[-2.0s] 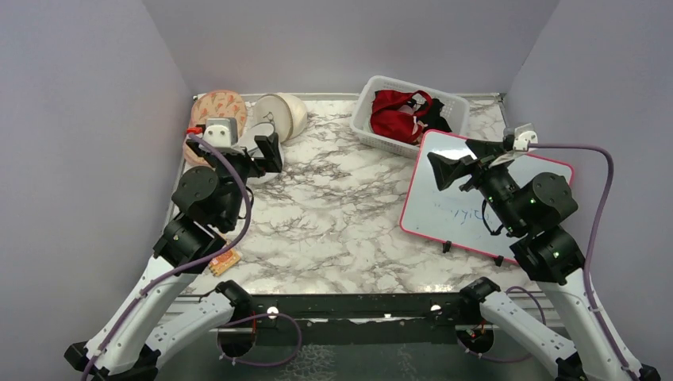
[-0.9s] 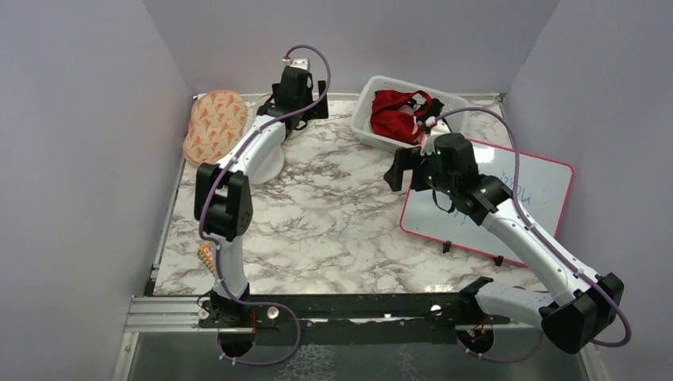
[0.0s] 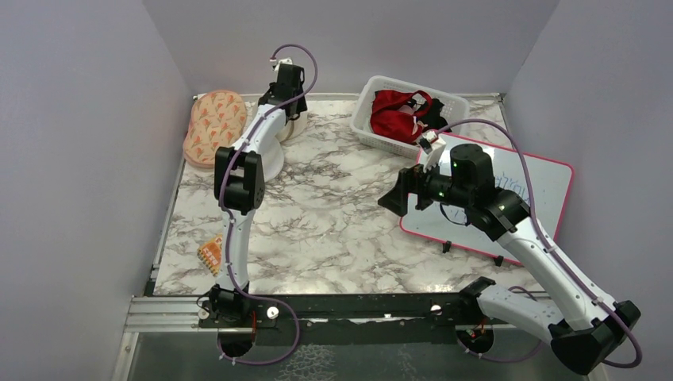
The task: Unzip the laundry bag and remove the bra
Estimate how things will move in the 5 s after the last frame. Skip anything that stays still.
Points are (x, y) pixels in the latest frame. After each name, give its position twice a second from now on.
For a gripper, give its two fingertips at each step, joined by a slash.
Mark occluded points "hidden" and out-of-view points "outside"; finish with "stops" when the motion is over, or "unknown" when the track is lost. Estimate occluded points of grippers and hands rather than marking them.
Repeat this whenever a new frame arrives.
round beige mesh laundry bag: (283, 118) (295, 124) (331, 188) (337, 210) (332, 209) (333, 207) (334, 205) (333, 204) (335, 203) stops
robot's left gripper: (285, 108)/(295, 106) (299, 125)/(301, 125) (330, 201)/(332, 202) (307, 194)/(332, 203) (293, 141)/(325, 150) (283, 149)/(316, 157) (285, 154)/(317, 162) (283, 154)/(315, 161) (283, 153)/(315, 160) (284, 152)/(316, 160) (314, 158)/(338, 174)
robot's right gripper: (379, 201)/(401, 188) (378, 223)/(395, 208) (371, 226)/(389, 218) (374, 195)/(399, 186) (330, 235)/(351, 221) (334, 211)/(360, 203) (337, 200)/(365, 190) (316, 230)/(334, 227) (308, 215)/(329, 217) (328, 210)/(330, 209) (344, 208)/(345, 207)

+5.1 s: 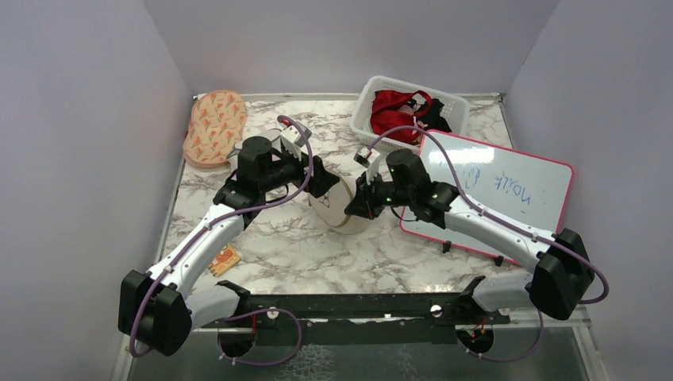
round beige mesh laundry bag: (341, 204) (338, 207) (334, 209) (330, 212) (328, 213) (329, 213) (329, 212) (334, 207) (345, 196) (345, 201) (344, 202)
robot's left gripper: (316, 159)/(339, 177) (329, 170)/(345, 193) (337, 183)/(339, 185) (319, 183)/(320, 183) (314, 192)/(315, 191) (315, 190)/(315, 189) (314, 191)/(315, 190) (311, 197)/(319, 185) (281, 177)/(308, 181) (323, 205)/(332, 230) (337, 215)/(336, 233)
robot's right gripper: (346, 210)/(347, 209) (349, 216)/(350, 215) (355, 207)/(359, 202) (352, 196)/(376, 182) (345, 213)/(365, 206) (347, 223)/(364, 216) (343, 228)/(353, 226) (348, 217)/(348, 217) (360, 200)/(361, 200) (362, 205)/(362, 205) (360, 206)/(361, 206)

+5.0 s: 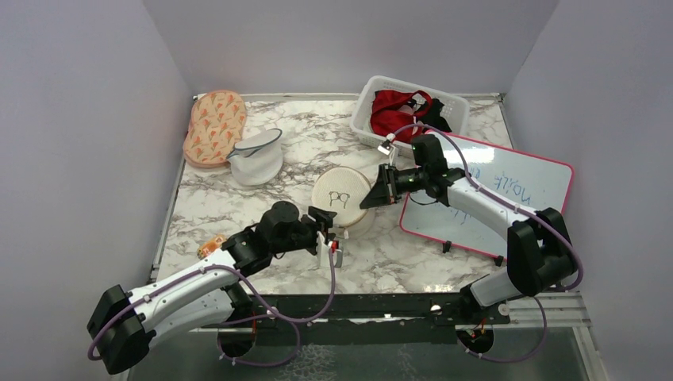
robot's left gripper: (338, 215)/(336, 233) (341, 217)/(339, 231) (338, 218)/(338, 220) (343, 198)/(344, 201) (345, 203)/(346, 204) stops
robot's right gripper: (360, 206)/(361, 206) (359, 206)/(359, 206) (356, 204)/(360, 203) (363, 186)/(381, 178) (358, 215)/(368, 195) (343, 225)/(350, 205) (343, 214)/(351, 197) (347, 204)/(353, 193) (353, 201)/(358, 193) (350, 205)/(354, 198) (345, 213)/(351, 201)

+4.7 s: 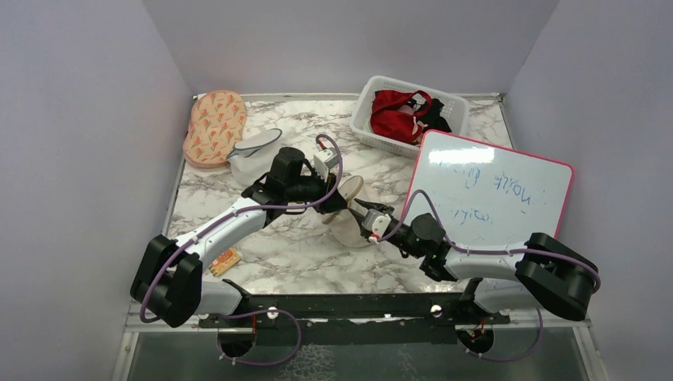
robot's left gripper: (348, 203)/(349, 204) (348, 203)/(349, 204) (348, 203)/(349, 204) (348, 201)/(349, 203) (348, 202)/(349, 204) (348, 202)/(349, 204) (348, 203)/(349, 204) (345, 202)/(346, 204) (329, 213)/(330, 216) (324, 206)/(330, 220) (326, 199)/(341, 212)
robot's right gripper: (348, 208)/(353, 199) (345, 213)/(350, 202) (346, 207)/(351, 197) (350, 204)/(354, 197) (352, 201)/(356, 195) (351, 201)/(355, 196) (350, 199)/(352, 196) (352, 195)/(353, 194) (356, 194)/(357, 192) (346, 203)/(347, 201) (345, 206)/(346, 205)

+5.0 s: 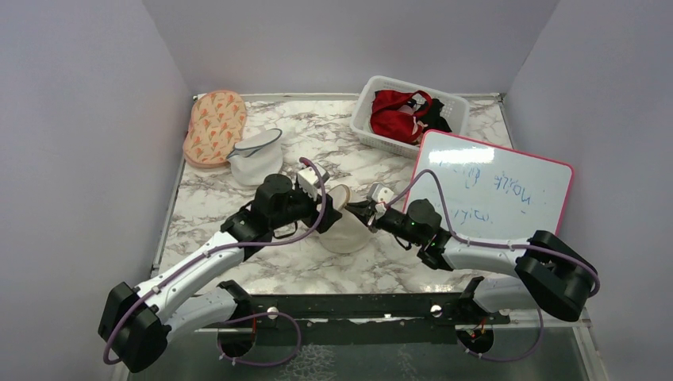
robot's left gripper: (326, 200)/(341, 212) (337, 200)/(345, 206) (340, 205)/(343, 207) (336, 203)/(337, 205) (326, 199)/(327, 202) (326, 194)/(332, 203) (333, 188)/(340, 197) (347, 196)/(349, 199) (344, 199)/(345, 201) (336, 201)/(337, 203) (337, 201)/(343, 212)
robot's right gripper: (345, 206)/(346, 205) (346, 206)/(346, 204) (344, 198)/(345, 196) (347, 194)/(348, 193) (356, 188)/(357, 187) (354, 196)/(354, 195) (352, 198)/(353, 197) (351, 199)/(352, 198) (354, 196)/(355, 195) (366, 188)/(367, 187) (367, 191)/(368, 190)

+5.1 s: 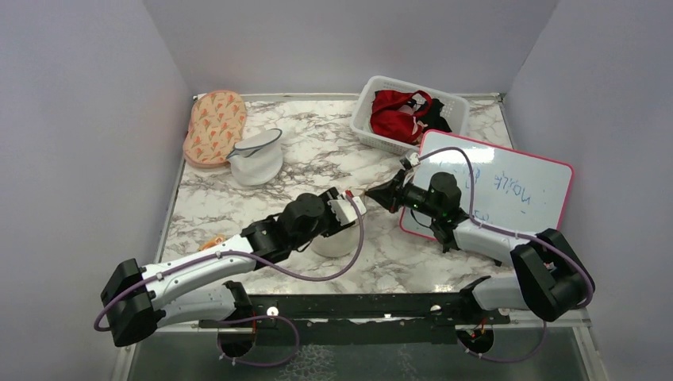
round beige mesh laundry bag: (336, 225) (338, 225) (339, 226) (343, 226) (342, 225) (342, 223) (342, 223) (343, 224) (338, 228) (338, 222) (322, 208)
robot's left gripper: (338, 199)/(345, 211) (349, 192)/(354, 200) (344, 194)/(346, 196) (334, 198)/(336, 201) (332, 194)/(342, 209) (341, 192)/(345, 199) (339, 193)/(341, 195) (334, 193)/(336, 195) (332, 193)/(333, 195) (333, 174)/(335, 177) (294, 165)/(296, 166)

